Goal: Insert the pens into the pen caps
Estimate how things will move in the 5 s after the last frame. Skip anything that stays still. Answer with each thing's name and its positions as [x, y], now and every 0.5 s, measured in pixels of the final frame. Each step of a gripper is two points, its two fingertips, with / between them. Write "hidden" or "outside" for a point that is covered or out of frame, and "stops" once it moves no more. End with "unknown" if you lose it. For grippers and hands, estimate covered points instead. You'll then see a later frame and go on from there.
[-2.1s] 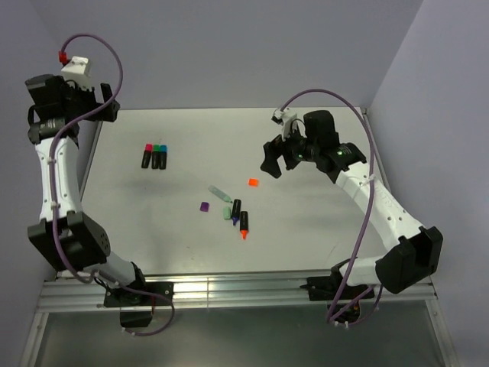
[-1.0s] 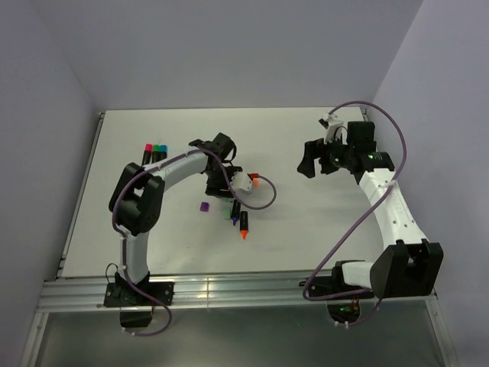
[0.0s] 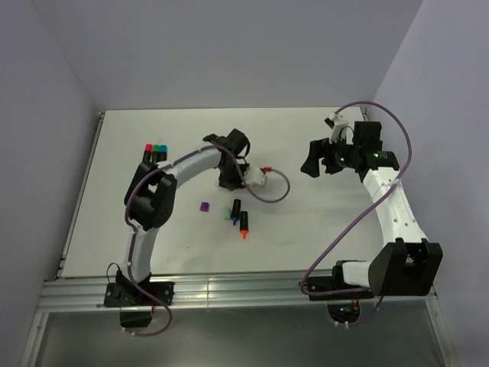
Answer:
pale green highlighter: [227, 187] [238, 122] [247, 112] [258, 117] [262, 120] [277, 126] [294, 134] [299, 136] [301, 137] [302, 137] [298, 145]
robot's left gripper: [233, 184]/[232, 189] [234, 104]/[240, 106] [243, 106]/[248, 104] [257, 115]/[262, 113] [262, 115]/[266, 114] [247, 113]/[266, 110] [200, 150]/[216, 151] [216, 204]/[229, 204] [220, 210]/[231, 210] [220, 213]/[227, 213] [225, 209]/[230, 212]
robot's right gripper: [301, 168]/[321, 162] [290, 142]/[310, 138] [255, 134]/[274, 128] [250, 127]/[268, 123] [256, 127]/[261, 126] [259, 133]/[263, 132] [287, 143]/[291, 143] [293, 146]/[296, 145] [294, 146]/[298, 146] [296, 146]/[300, 146] [292, 153]/[295, 152]

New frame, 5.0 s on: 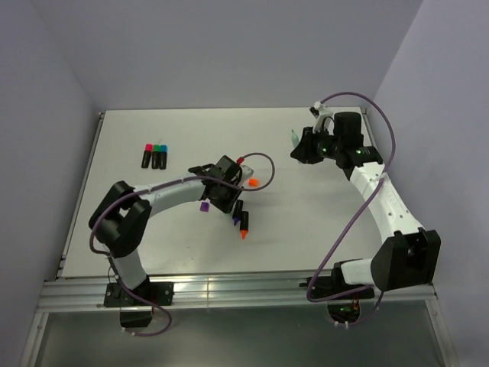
pale green highlighter: [297, 145] [269, 176] [253, 189] [245, 189] [237, 190] [234, 190] [235, 190] [234, 188] [233, 182] [231, 166] [227, 159]
pale green pen cap: hidden [206, 174] [208, 174] [211, 174] [214, 174] [216, 173] [218, 171] [220, 170] [221, 168] [220, 151] [215, 146]
robot's left gripper: [225, 207]/[230, 210] [200, 167]/[200, 173] [208, 173]/[206, 177] [209, 175]/[206, 178] [214, 175]/[210, 179] [218, 173]/[214, 177] [219, 172]/[214, 175] [220, 169]/[215, 173] [224, 168]/[219, 171] [222, 149]/[216, 153] [218, 148]/[214, 152]
robot's right gripper: [291, 154]/[295, 153] [269, 176]/[270, 174] [245, 212]/[245, 209] [240, 199]/[242, 195] [236, 202]/[238, 199] [234, 201]/[236, 198] [236, 201]/[238, 198] [236, 199]/[238, 196] [234, 194]/[236, 191] [228, 174]/[231, 171] [224, 170]/[227, 166]

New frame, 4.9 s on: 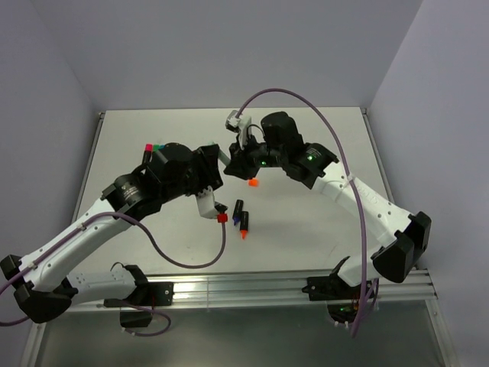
pale green highlighter: [227, 161] [225, 145] hidden [235, 135] [235, 139] [236, 136] [230, 135] [225, 131] [224, 129] [225, 131] [227, 135]
pale green pen cap: [215, 148] [215, 132] [219, 123] [226, 122] [226, 126] [227, 123] [221, 121] [216, 118] [215, 114] [218, 117] [220, 122]
robot's left gripper: [218, 148]/[213, 152] [229, 135]/[219, 144] [230, 115]/[214, 132] [184, 95]/[179, 118] [165, 53]/[193, 79] [210, 94]/[211, 94] [217, 92]/[217, 92] [222, 90]/[222, 90] [225, 95]/[225, 95] [227, 99]/[227, 99] [229, 107]/[229, 107]
robot's right gripper: [224, 171]/[226, 167] [222, 155]/[225, 151] [225, 148]/[228, 144] [236, 143]/[239, 139] [232, 153]/[234, 149] [235, 145]/[237, 141] [227, 148]/[229, 145] [219, 144]/[222, 141] [220, 143]/[223, 140] [222, 145]/[225, 142] [225, 150]/[229, 148]

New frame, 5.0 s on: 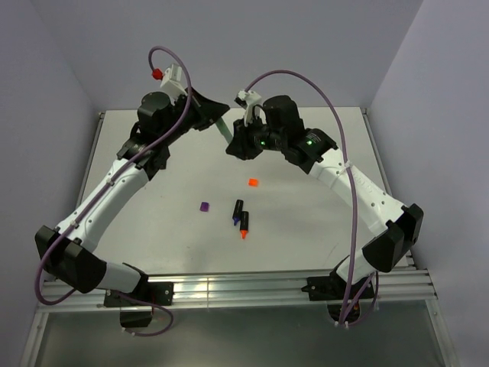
pale green highlighter: [228, 135] [226, 130] [225, 126] [224, 131] [225, 140] [227, 150] [230, 152] [233, 148] [241, 124] [238, 114] [234, 116]
pale green pen cap: [220, 122] [218, 117] [217, 112] [215, 117] hidden hidden hidden hidden [238, 103] [234, 97] [231, 98]
robot's left gripper: [229, 107]/[229, 107] [242, 120]/[242, 120] [233, 80]/[234, 79] [217, 103]/[217, 103] [219, 116]/[219, 116] [222, 127]/[222, 127] [225, 134]/[225, 134] [224, 130]/[224, 130] [188, 89]/[203, 96] [215, 103]/[225, 103] [225, 109]/[235, 107]
robot's right gripper: [226, 150]/[229, 148] [225, 142]/[228, 140] [222, 139]/[225, 136] [221, 145]/[224, 142] [221, 154]/[224, 151] [225, 162]/[228, 160] [228, 168]/[231, 166] [231, 166]/[234, 163] [236, 133]/[239, 131] [229, 125]/[233, 123] [226, 126]/[230, 125]

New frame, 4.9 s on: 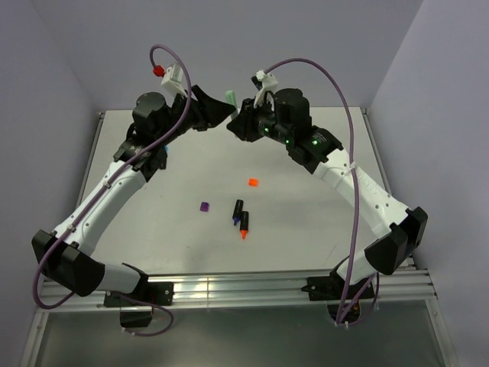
pale green highlighter: [234, 115] [232, 118] [223, 118] [160, 119] [119, 142] [132, 151] [141, 155] stops
pale green pen cap: [231, 98] [229, 102] [221, 102] [160, 100] [121, 128] hidden hidden hidden hidden [142, 145] [142, 145]
robot's left gripper: [224, 109]/[234, 107] [231, 114]/[234, 113] [222, 114]/[225, 113] [156, 110]/[161, 110] [118, 137]/[122, 137] [134, 153]/[138, 153] [140, 150]/[144, 149] [139, 149]/[143, 148] [138, 151]/[144, 150] [135, 150]/[143, 148] [123, 100]/[136, 103]
robot's right gripper: [227, 126]/[231, 124] [227, 128]/[231, 127] [219, 131]/[236, 124] [232, 138]/[254, 128] [259, 140]/[280, 132] [264, 139]/[286, 132] [264, 142]/[286, 134] [264, 142]/[286, 134] [264, 142]/[286, 134] [264, 142]/[286, 135] [269, 158]/[290, 146]

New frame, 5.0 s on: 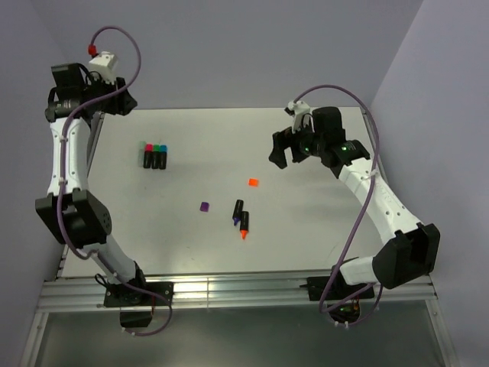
black highlighter with purple tip: [238, 212] [238, 212] [238, 212] [238, 212] [233, 211] [230, 210] [226, 211] [228, 204] [233, 195] [234, 190] [234, 191]
robot's left gripper: [124, 100]/[136, 104] [190, 164]/[199, 167] [226, 196]/[236, 199] [230, 207]/[241, 211] [230, 207]/[238, 211] [228, 206]/[233, 211] [233, 194]/[232, 202] [233, 199]/[229, 203] [236, 194]/[232, 198] [238, 190]/[234, 194] [239, 190]/[235, 194]
robot's right gripper: [269, 158]/[290, 146] [274, 173]/[289, 153] [291, 169]/[311, 153] [294, 173]/[314, 158] [294, 172]/[314, 157] [292, 174]/[311, 160] [286, 177]/[303, 163] [263, 209]/[273, 192] [244, 213]/[253, 199] [236, 204]/[243, 195] [237, 204]/[240, 200]

